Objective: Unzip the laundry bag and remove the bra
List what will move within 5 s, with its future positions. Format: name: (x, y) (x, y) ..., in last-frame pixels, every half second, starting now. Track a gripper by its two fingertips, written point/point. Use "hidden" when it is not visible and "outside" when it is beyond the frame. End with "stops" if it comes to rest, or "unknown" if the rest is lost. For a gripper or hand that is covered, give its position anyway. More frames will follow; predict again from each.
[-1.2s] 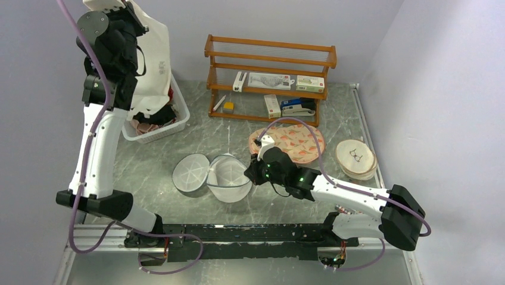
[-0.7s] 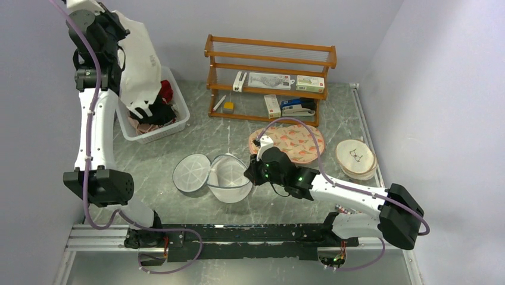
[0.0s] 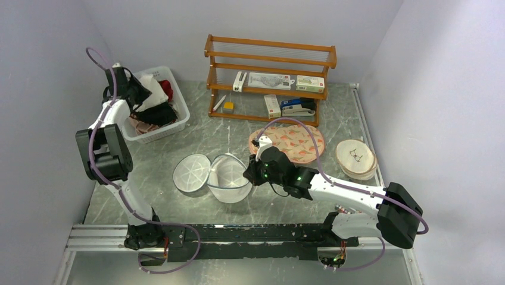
white bra: (150, 92) (146, 94) (141, 95) stops
white mesh laundry bag: (215, 177) (215, 177) (215, 177) (215, 177) (215, 177) (214, 177) (193, 166) (172, 156) (176, 160) (184, 165) (185, 171)
robot's left gripper: (152, 93)/(152, 93) (149, 102)/(159, 93) (152, 115)/(166, 105) (178, 163)/(189, 153) (170, 181)/(176, 175) (171, 185)/(176, 180) (161, 158)/(161, 158) (122, 146)/(122, 146) (147, 142)/(147, 142) (187, 152)/(187, 152) (198, 173)/(198, 173)
robot's right gripper: (244, 174)/(245, 173) (244, 173)/(245, 173) (243, 172)/(244, 172) (244, 170)/(244, 170) (244, 170)/(245, 169) (244, 170)/(244, 170) (239, 170)/(239, 170) (198, 151)/(199, 151) (208, 143)/(218, 140) (253, 128)/(270, 122) (261, 135)/(279, 130)

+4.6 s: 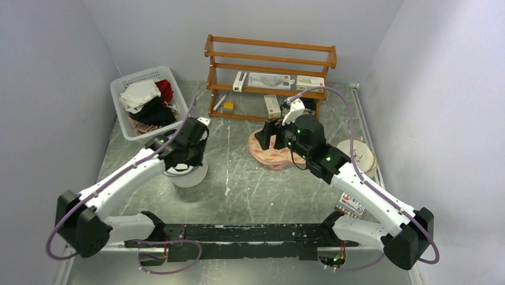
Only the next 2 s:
robot's left gripper: (198, 160)/(198, 160) (197, 170)/(201, 171) (185, 149)/(206, 149) (151, 91)/(177, 92) (124, 84)/(153, 88)
robot's right gripper: (256, 133)/(274, 128) (264, 136)/(282, 131) (267, 139)/(287, 134) (287, 121)/(314, 116) (317, 109)/(348, 106)

